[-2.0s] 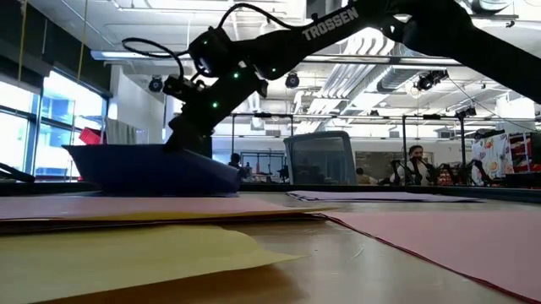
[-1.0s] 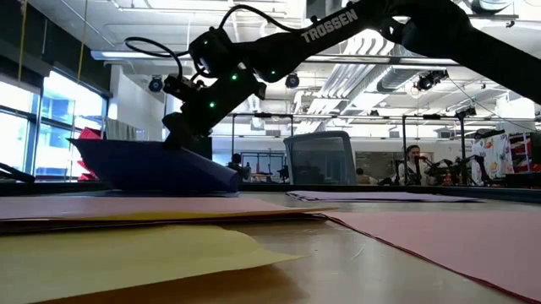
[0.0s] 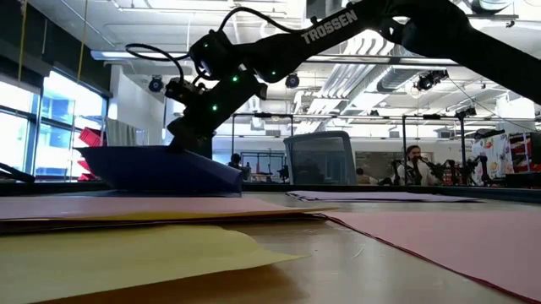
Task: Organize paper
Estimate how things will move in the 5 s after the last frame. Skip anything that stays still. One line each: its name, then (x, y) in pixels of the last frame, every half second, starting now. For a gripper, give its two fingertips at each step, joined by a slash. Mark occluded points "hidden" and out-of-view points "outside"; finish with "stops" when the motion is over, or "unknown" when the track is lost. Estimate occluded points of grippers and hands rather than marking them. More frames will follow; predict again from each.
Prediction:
blue paper sheet: (158, 171) (157, 171) (153, 175) (154, 178) (155, 180) (155, 183) (156, 191) (156, 193) (156, 193) (156, 193) hidden
robot's left gripper: outside outside outside outside outside outside outside (129, 26)/(131, 24) (148, 56)/(148, 48) (152, 153)/(154, 149) (162, 206)/(166, 203)
robot's right gripper: (168, 150)/(168, 150) (166, 151)/(166, 151) (165, 158)/(165, 158) (166, 174)/(166, 174) (163, 168)/(163, 168) (154, 166)/(160, 166) (165, 125)/(172, 128) (232, 115)/(236, 122) (272, 141)/(283, 154) (248, 132)/(240, 137) (251, 212)/(238, 191)

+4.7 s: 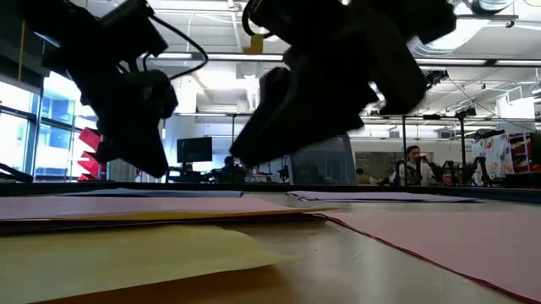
pink paper sheet: (139, 207) (136, 192) (133, 176) (151, 152) (254, 95) (418, 127) (440, 163) (461, 200) (473, 222) (472, 227) (469, 232)
flat yellow paper sheet: (118, 258) (112, 259) (106, 261) (103, 262) (110, 262) stops
robot's left gripper: (162, 176)/(165, 172) (161, 215)/(165, 212) (161, 215)/(165, 212) (172, 180)/(173, 178) (192, 50)/(192, 50) (188, 60)/(188, 60) (187, 66)/(187, 66) (187, 67)/(187, 67) (187, 67)/(187, 67) (186, 65)/(186, 65) (182, 61)/(182, 61)
robot's right gripper: (243, 164)/(233, 157) (249, 220)/(237, 195) (195, 153)/(198, 147) (216, 159)/(216, 159) (318, 40)/(318, 40) outside outside outside outside outside outside

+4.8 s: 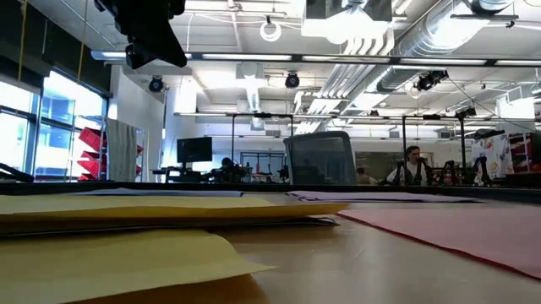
curled yellow paper sheet: (159, 208) (159, 208) (159, 207) (159, 206) (148, 205) (149, 203) (150, 203) (150, 203) (150, 203) (144, 203) (149, 203)
flat yellow paper sheet: (110, 262) (110, 262) (110, 262) (110, 262) (110, 258) (110, 256) (110, 255) (109, 247) (112, 242) (68, 231) (95, 235)
stack of colored paper: (156, 221) (156, 221) (156, 221) (156, 221) (145, 217) (149, 213) (150, 213) (150, 213) (150, 213) (142, 212) (149, 212)
robot's left gripper: (185, 64)/(185, 64) (172, 74)/(172, 74) (60, 42)/(60, 41) outside (56, 204)/(56, 204) outside outside outside outside outside outside
robot's right gripper: outside outside (261, 81)/(261, 97) (208, 198)/(214, 200) (223, 211)/(227, 212) (234, 205)/(238, 206) (197, 142)/(200, 144) (170, 171)/(170, 174) (187, 251)/(187, 251) (194, 230)/(194, 230) (201, 61)/(201, 61)

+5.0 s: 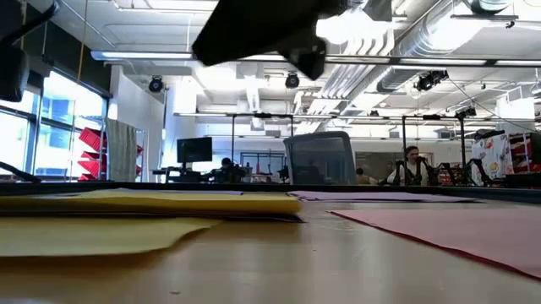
curled yellow paper sheet: (149, 203) (162, 205) (162, 205) (162, 205) (152, 203) (132, 118) (187, 117) (202, 123) (179, 119) (157, 115) (136, 129)
flat yellow paper sheet: (95, 235) (101, 254) (101, 255) (101, 256) (108, 237) (108, 234) (104, 241) (103, 243) (105, 241) (108, 239) (105, 236)
stack of colored paper: (149, 212) (159, 216) (159, 216) (159, 216) (152, 212) (152, 209) hidden hidden hidden (152, 209) (150, 207)
robot's right gripper: (201, 61)/(201, 61) (210, 25)/(210, 25) (156, 128)/(162, 128) (131, 224)/(140, 205) (148, 218)/(149, 217) outside outside outside outside outside outside

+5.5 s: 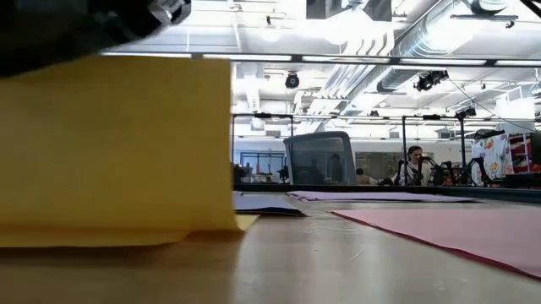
curled yellow paper sheet: (116, 147) (132, 174) (132, 168) (109, 186) (156, 203) (186, 230) (170, 238) (161, 233) (139, 234) (135, 236) (120, 228)
flat yellow paper sheet: (101, 234) (98, 233) (95, 227) (93, 223) (104, 237) (110, 257) (110, 252) (110, 243) (110, 243) (110, 243) (118, 235)
stack of colored paper: (148, 206) (146, 206) (148, 205) (143, 205) (154, 207) (161, 208) (158, 207) (156, 207) (150, 207) (150, 207) (144, 206)
robot's left gripper: outside (24, 25)/(24, 25) (23, 158)/(23, 158) (5, 165)/(5, 165) outside outside outside outside outside outside outside
robot's right gripper: outside (29, 135)/(29, 135) (9, 135)/(9, 135) outside (32, 231)/(32, 231) outside outside/(72, 139) (241, 161)/(255, 167) (370, 257)/(370, 257) (271, 253)/(271, 253) (253, 236)/(253, 236)

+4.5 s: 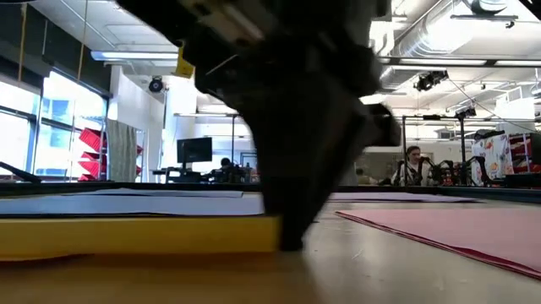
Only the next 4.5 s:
curled yellow paper sheet: (135, 236) (120, 228) (120, 226) (110, 227) (106, 227) (103, 226) (119, 220) (122, 212) (117, 210) (108, 236)
flat yellow paper sheet: (110, 243) (118, 235) (118, 235) (115, 233) (114, 232) (113, 231) (115, 228) (115, 223) (114, 222) (116, 235)
robot's left gripper: outside outside outside outside outside (34, 140)/(34, 140) (31, 201)/(31, 201) (64, 163)/(64, 163) (14, 163)/(14, 163) outside
robot's right gripper: (271, 253)/(271, 253) (253, 236)/(253, 236) (309, 214)/(309, 214) (242, 250)/(242, 250) (226, 166)/(226, 166) outside (59, 223)/(59, 223) (109, 212)/(109, 212) (205, 185)/(205, 185) (146, 253)/(146, 253)

